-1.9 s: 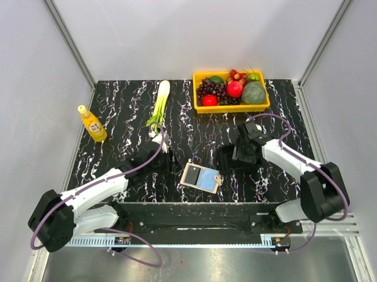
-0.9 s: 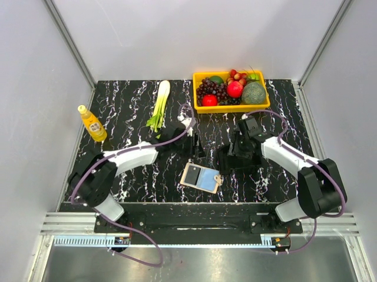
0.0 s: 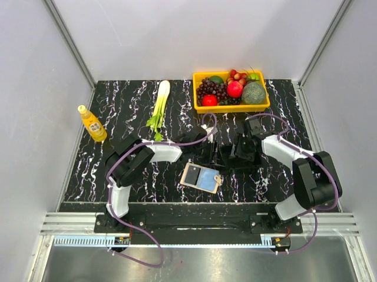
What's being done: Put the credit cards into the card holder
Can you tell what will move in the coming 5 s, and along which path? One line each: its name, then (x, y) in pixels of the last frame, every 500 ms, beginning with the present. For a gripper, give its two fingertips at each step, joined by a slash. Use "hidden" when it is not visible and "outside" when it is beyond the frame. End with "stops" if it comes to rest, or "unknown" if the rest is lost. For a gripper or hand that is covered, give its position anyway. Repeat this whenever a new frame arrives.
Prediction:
right gripper: (230, 157)/(238, 160) (227, 156)/(235, 159) (234, 156)/(243, 160) (235, 158)/(243, 162) (229, 156)/(237, 161) (228, 157)/(235, 160) (228, 155)/(234, 159) (228, 156)/(233, 159) (226, 155)/(232, 158) stops

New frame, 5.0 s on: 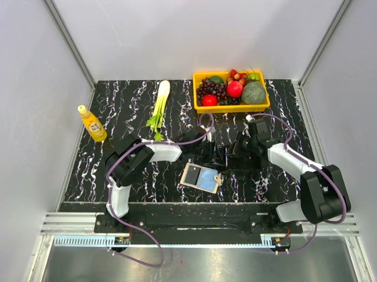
black credit card: (227, 159) (227, 159) (226, 160) (226, 160) (230, 160) (225, 160) (228, 159) (231, 159) (233, 158) (235, 156) (231, 157)
right gripper: (226, 154)/(230, 156) (227, 154)/(231, 156) (225, 155)/(230, 156) (225, 155)/(230, 156) (230, 155)/(235, 157) (224, 155)/(229, 157) (227, 155)/(232, 157) (230, 156)/(233, 157) (232, 153)/(235, 154) (234, 150)/(236, 151) (230, 152)/(233, 153)

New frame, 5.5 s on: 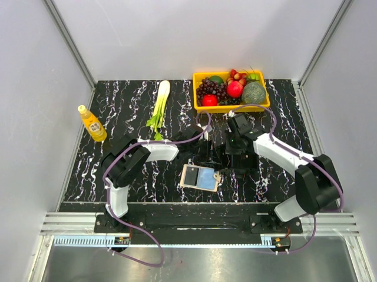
black credit card: (228, 159) (224, 159) (223, 159) (226, 158) (223, 162) (217, 172) (220, 173) (218, 176) (217, 178) (215, 178) (212, 177)
left gripper: (221, 164)/(220, 160) (220, 164)/(219, 160) (220, 164)/(219, 160) (216, 160)/(215, 156) (205, 161)/(204, 156) (194, 173)/(195, 169) (194, 175)/(195, 170) (193, 176)/(194, 172) (192, 177)/(194, 174) stops
right gripper: (226, 153)/(229, 155) (222, 155)/(224, 156) (221, 156)/(224, 156) (225, 154)/(227, 155) (222, 156)/(225, 157) (215, 166)/(217, 167) (219, 168)/(221, 169) (217, 170)/(220, 171) (216, 172)/(218, 174) (215, 172)/(217, 174) (212, 172)/(214, 174)

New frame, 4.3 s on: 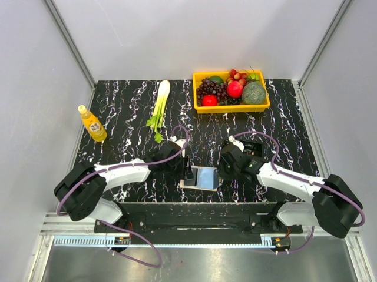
beige card holder with blue sleeves: (199, 178) (196, 176) (194, 176) (191, 175) (189, 173) (186, 172) (191, 171) (194, 171) stops
black credit card: (216, 178) (213, 177) (210, 176) (205, 175) (200, 173) (195, 171) (198, 171) (207, 170) (211, 172) (209, 172) (202, 170)
left gripper: (192, 178)/(193, 175) (191, 180)/(193, 176) (192, 180)/(193, 176) (187, 179)/(188, 175) (181, 177)/(182, 174) (176, 176)/(177, 173) (177, 176)/(178, 172) (179, 175)/(180, 172) stops
right gripper: (216, 172)/(218, 174) (213, 172)/(215, 174) (210, 172)/(212, 173) (206, 169)/(207, 171) (201, 167)/(203, 169) (196, 165)/(198, 166) (198, 164)/(200, 166) (208, 164)/(210, 166) (211, 166)/(213, 168) (210, 166)/(212, 167) (203, 165)/(205, 167)

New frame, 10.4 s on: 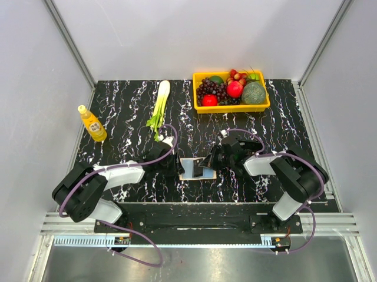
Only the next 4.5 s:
beige card holder with blue sleeves: (197, 169) (198, 169) (201, 171) (204, 173) (205, 173) (206, 173) (206, 173) (206, 172) (204, 171) (203, 171)
left gripper: (184, 173)/(184, 170) (184, 173)/(185, 170) (184, 173)/(185, 170) (185, 173)/(185, 170) (186, 175)/(187, 172) (189, 178)/(190, 175) (190, 177)/(191, 175) (190, 177)/(191, 175) (188, 179)/(190, 176) (187, 179)/(188, 176)
right gripper: (199, 164)/(200, 166) (198, 165)/(200, 167) (198, 167)/(200, 168) (199, 168)/(202, 170) (202, 169)/(204, 171) (204, 170)/(206, 172) (202, 172)/(205, 173) (199, 172)/(203, 175) (197, 170)/(202, 173) (196, 168)/(200, 172)

